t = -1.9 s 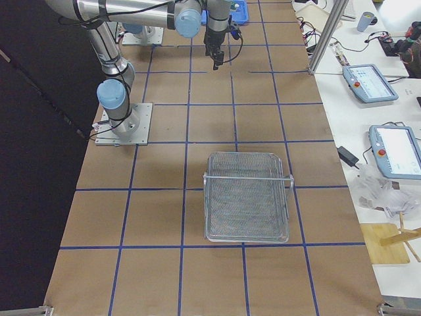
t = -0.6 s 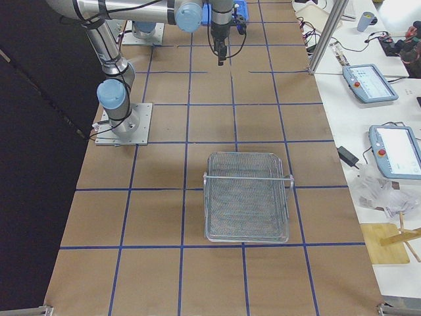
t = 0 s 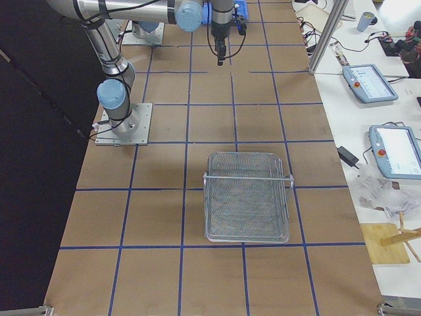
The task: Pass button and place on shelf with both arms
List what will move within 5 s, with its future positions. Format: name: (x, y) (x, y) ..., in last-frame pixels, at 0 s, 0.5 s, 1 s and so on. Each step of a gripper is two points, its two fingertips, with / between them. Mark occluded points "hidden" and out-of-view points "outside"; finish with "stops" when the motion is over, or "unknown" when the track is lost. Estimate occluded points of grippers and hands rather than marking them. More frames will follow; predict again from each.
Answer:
robot's left gripper: outside/(222, 6) (218, 9)/(220, 17) (218, 12)/(220, 20) (217, 13)/(219, 19) (216, 14)/(217, 20) (216, 15)/(215, 22) (216, 17)/(216, 20) (219, 14)/(218, 17) (228, 3)/(226, 6) outside/(233, 2) (231, 10)/(226, 12)
robot's right gripper: (217, 53)/(220, 66) (218, 53)/(220, 66) (223, 51)/(224, 64) (225, 51)/(226, 65) (225, 52)/(226, 65) (225, 52)/(227, 65) (225, 52)/(227, 65) (225, 52)/(227, 65) (225, 52)/(227, 65) (226, 52)/(229, 65) (227, 54)/(234, 67)

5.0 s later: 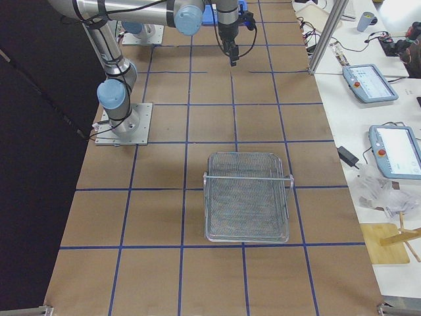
robot's left gripper: (232, 9)/(227, 11) (228, 21)/(222, 21) (227, 26)/(220, 26) (226, 27)/(219, 26) (223, 31)/(215, 30) (222, 28)/(215, 27) stops
robot's right gripper: (227, 54)/(233, 66) (226, 50)/(236, 63) (222, 45)/(236, 56) (217, 45)/(234, 51) (213, 31)/(231, 34) (210, 27)/(229, 29) (209, 27)/(227, 29) (207, 21)/(225, 24) (207, 21)/(225, 24) (208, 22)/(224, 26) (215, 23)/(221, 24)

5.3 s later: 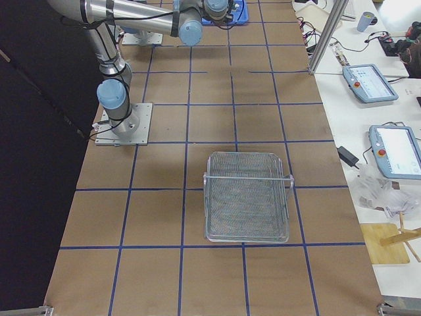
red and black push button: hidden hidden (228, 43) (236, 71) (243, 103) (245, 146) (244, 157) (243, 165) stops
robot's left gripper: (223, 25)/(213, 25) (230, 21)/(213, 21) (232, 9)/(216, 11) outside/(215, 4) outside/(218, 0) outside outside outside outside stops
robot's right gripper: (215, 23)/(221, 24) (216, 24)/(222, 25) (223, 41)/(230, 41) (233, 72)/(239, 74) (239, 103)/(246, 104) (240, 147)/(248, 148) (240, 161)/(248, 163) (236, 160)/(251, 163) (231, 153)/(254, 158) (238, 114)/(260, 120) (243, 70)/(261, 78)

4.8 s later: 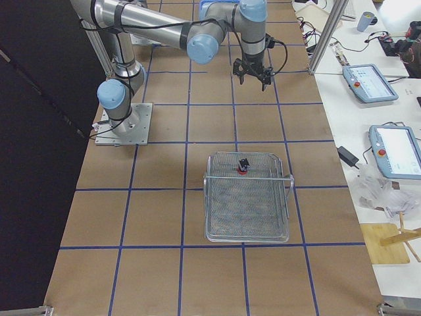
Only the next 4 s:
robot's right gripper: (243, 84)/(263, 90) (243, 52)/(256, 62) (239, 35)/(243, 48) (232, 37)/(233, 51) (233, 41)/(234, 55) stops

